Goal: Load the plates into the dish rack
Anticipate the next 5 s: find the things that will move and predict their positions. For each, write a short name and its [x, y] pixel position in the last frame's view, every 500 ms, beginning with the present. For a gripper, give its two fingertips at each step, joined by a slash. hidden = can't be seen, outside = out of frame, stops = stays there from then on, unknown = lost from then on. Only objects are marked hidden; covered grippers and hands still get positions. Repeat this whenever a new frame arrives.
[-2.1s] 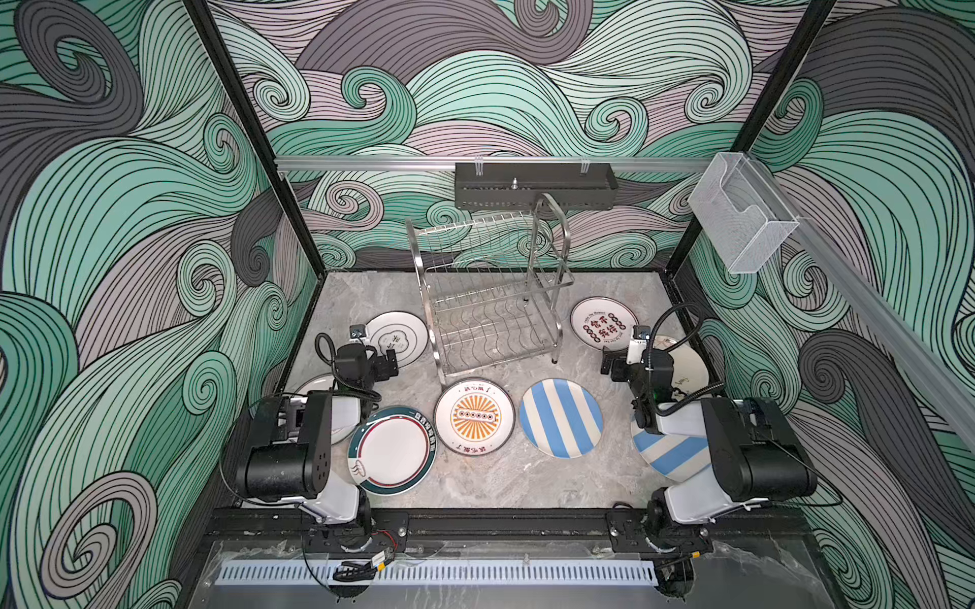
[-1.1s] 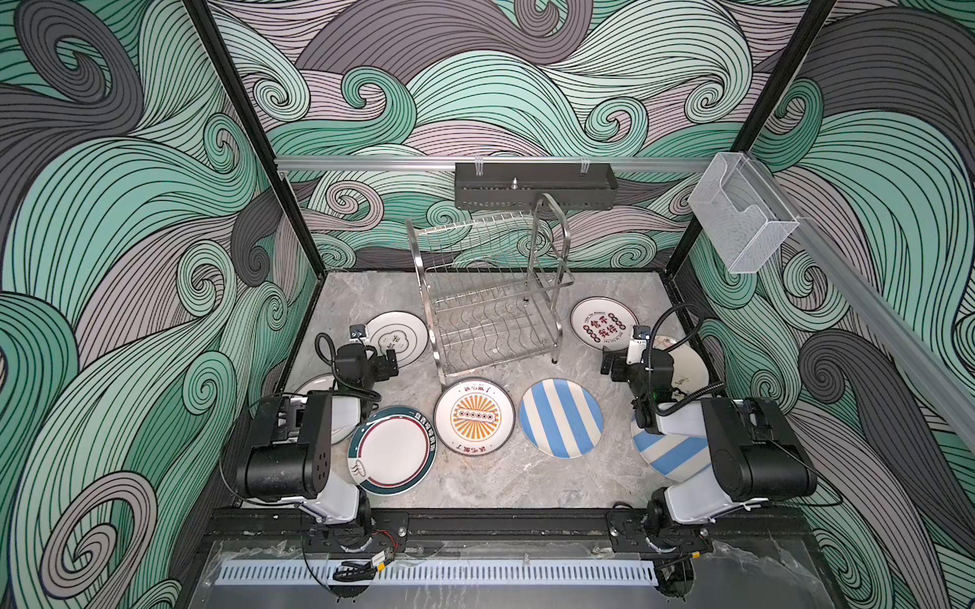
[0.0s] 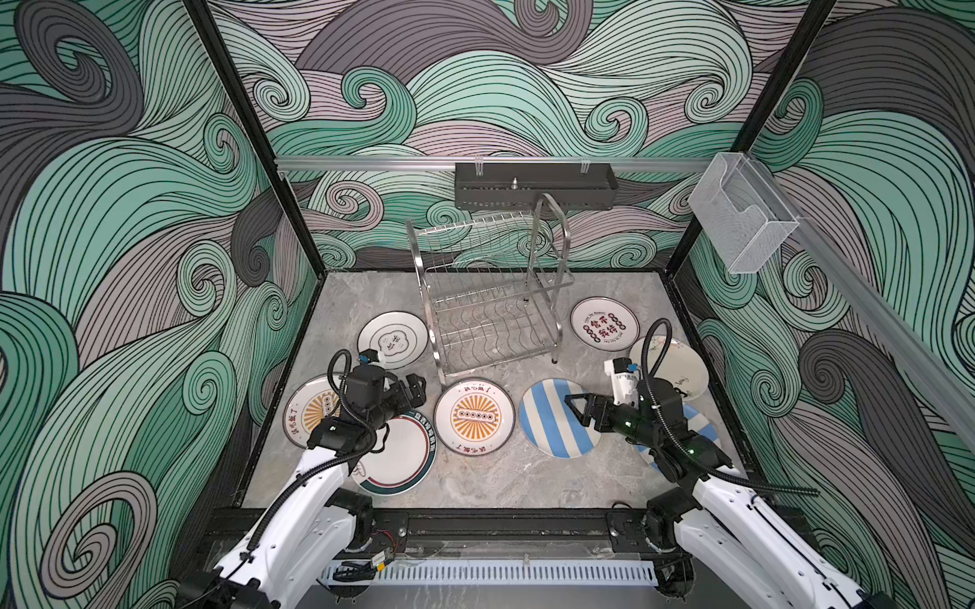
orange sunburst plate: [474, 417] [474, 417] [474, 417] [474, 417] [474, 417] [474, 417] [475, 417] [475, 420] [493, 419] [514, 416] [529, 394]
robot's left gripper: [393, 392]/[425, 380] [413, 409]/[445, 401] [423, 406]/[455, 403] [427, 404]/[459, 403] [428, 407]/[460, 407] [429, 407]/[461, 409] [429, 406]/[461, 408] [427, 405]/[459, 408] [428, 402]/[459, 405] [427, 396]/[459, 398] [431, 379]/[465, 382]
robot's right gripper: [565, 399]/[586, 401] [535, 425]/[550, 428] [518, 423]/[531, 425] [507, 422]/[519, 424] [504, 421]/[516, 423] [503, 419]/[513, 421] [507, 420]/[512, 421] [509, 418]/[511, 418] [530, 421]/[531, 422] [551, 414]/[553, 414] [568, 391]/[569, 391]

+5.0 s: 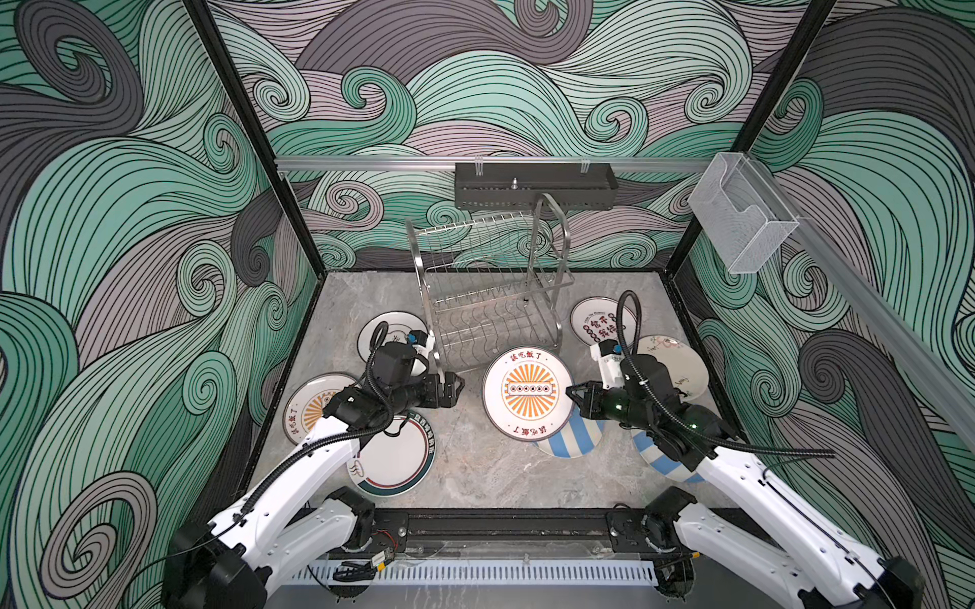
orange sunburst plate: [529, 394] [548, 352] [550, 285] [561, 212] [553, 198] [544, 199] [538, 201] [533, 207] [531, 213] [529, 219] [534, 209]
robot's right gripper: [568, 391]/[569, 391] [593, 349]/[594, 349] [597, 283]/[599, 283] [603, 212]/[605, 212] [587, 199]/[590, 199] [575, 205]/[577, 205] [566, 209]/[568, 209] [560, 213]/[562, 213] [559, 218]/[561, 218] [556, 226]/[558, 226] [562, 215]/[564, 215]

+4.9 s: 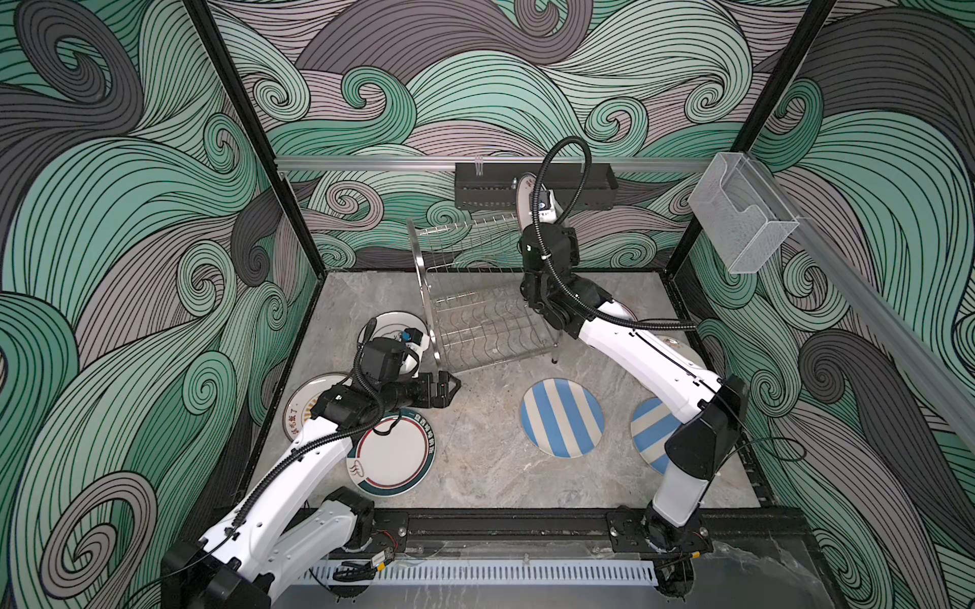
orange sunburst plate: [530, 216] [535, 201] [526, 210] [527, 210] [531, 216] [537, 215] [539, 203] [541, 204] [548, 205] [545, 213] [544, 212]
robot's left gripper: [428, 380]/[460, 383] [428, 381]/[460, 384] [428, 381]/[460, 384] [428, 381]/[460, 384] [428, 381]/[460, 384] [428, 381]/[460, 384] [427, 369]/[460, 370] [439, 358]/[470, 363] [450, 364]/[480, 374] [439, 370]/[471, 378] [434, 373]/[468, 379]
robot's right gripper: [559, 222]/[561, 222] [564, 203]/[566, 203] [552, 213]/[554, 213] [554, 214]/[556, 213] [557, 220]/[559, 220] [563, 221]/[565, 220] [567, 208]/[569, 208] [574, 210]/[576, 210] stops

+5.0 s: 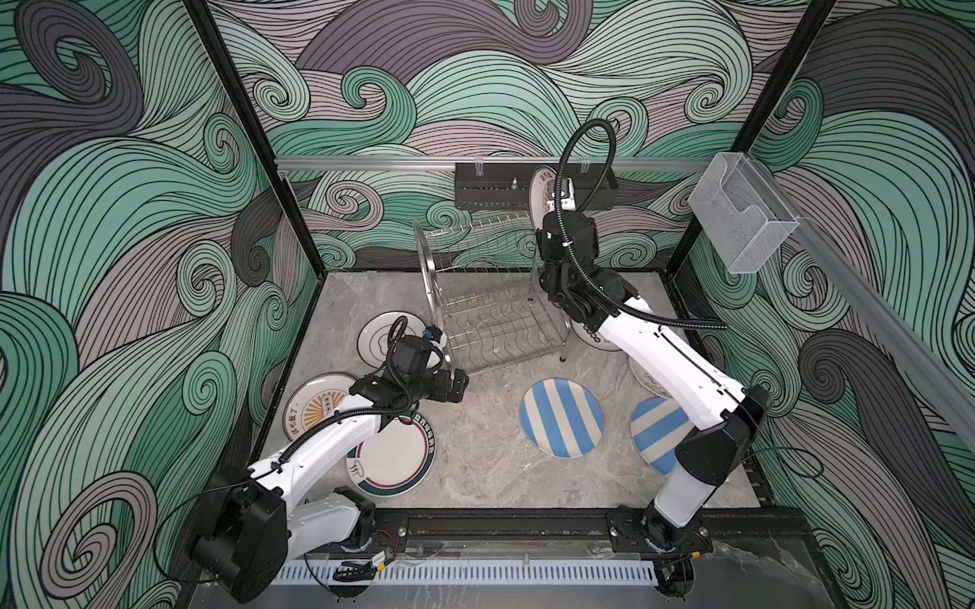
orange sunburst plate: [544, 212] [539, 218] [539, 221] [546, 227] [550, 231] stops
robot's left gripper: [435, 373]/[468, 379] [433, 373]/[467, 379] [433, 374]/[467, 379] [433, 373]/[467, 379] [431, 373]/[465, 378] [425, 370]/[460, 375] [425, 387]/[459, 388] [419, 395]/[454, 393] [416, 404]/[450, 400] stops
robot's right gripper: [575, 215]/[576, 215] [569, 221]/[571, 220] [569, 224]/[571, 224] [573, 226]/[581, 225] [569, 223]/[598, 220] [584, 256]/[637, 244] [564, 394]/[600, 379] [551, 431]/[585, 418] [534, 442]/[563, 425] [514, 451]/[540, 430] [494, 454]/[518, 431]

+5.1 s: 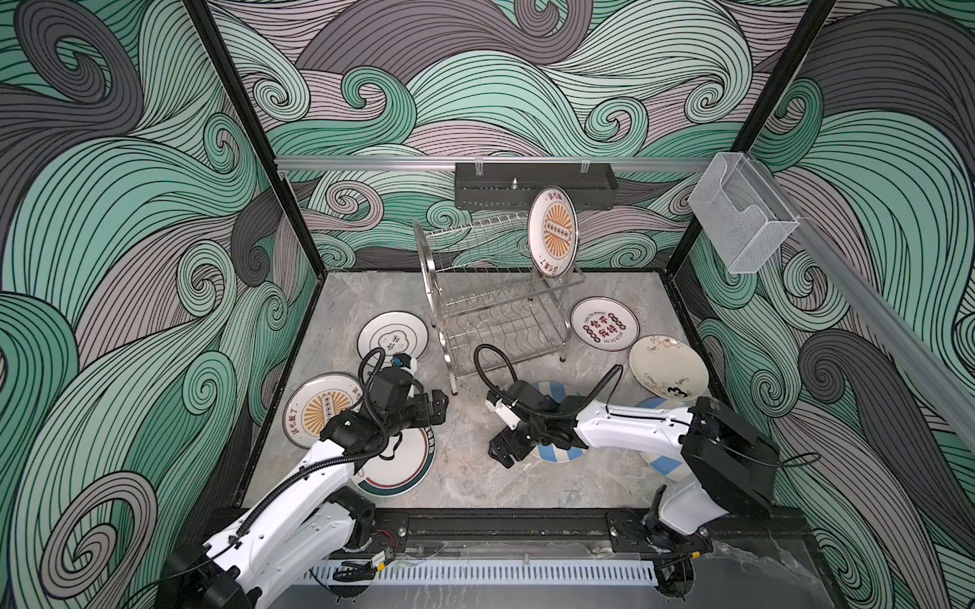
blue and white striped plate: [554, 422] [552, 422] [551, 422] [541, 425] stops
robot's left gripper: [413, 401]/[448, 399] [412, 401]/[447, 399] [413, 402]/[448, 399] [412, 401]/[447, 399] [424, 403]/[457, 403] [451, 423]/[481, 425] [475, 425]/[505, 434] [485, 422]/[516, 432] [489, 420]/[520, 431] stops
robot's right gripper: [491, 454]/[515, 431] [493, 448]/[519, 423] [496, 452]/[524, 429] [470, 453]/[495, 430] [502, 436]/[530, 418] [567, 435]/[591, 438] [563, 430]/[582, 437] [561, 429]/[579, 437] [556, 425]/[571, 434] [560, 421]/[566, 428] [562, 424]/[565, 427]

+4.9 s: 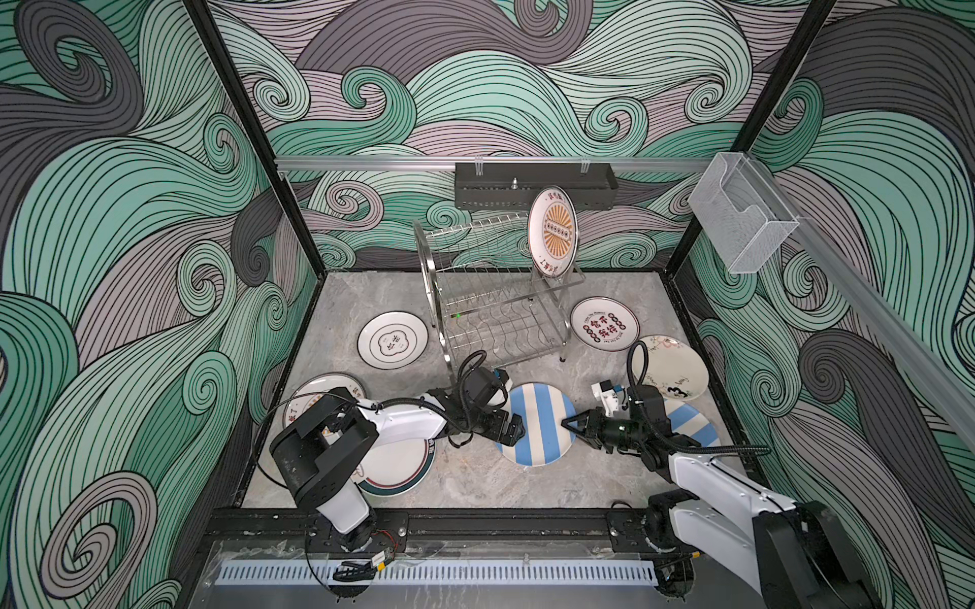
blue and white striped plate: [536, 423] [536, 422] [538, 417] [537, 384] [553, 287] [554, 243] [551, 216] [544, 218] [544, 224] [543, 228] [539, 233]
robot's left gripper: [494, 421]/[524, 432] [494, 422]/[524, 434] [475, 408]/[507, 420] [417, 394]/[451, 391] [411, 396]/[445, 389] [402, 401]/[437, 394] stops
robot's right gripper: [562, 424]/[565, 427] [563, 422]/[564, 423] [568, 413]/[569, 414] [572, 386]/[573, 386] [602, 274]/[603, 274] [587, 215]/[589, 215] [573, 220]/[575, 220] [565, 221]/[567, 221] [565, 227]/[566, 226] [563, 232]/[565, 232] [555, 233]/[567, 232]

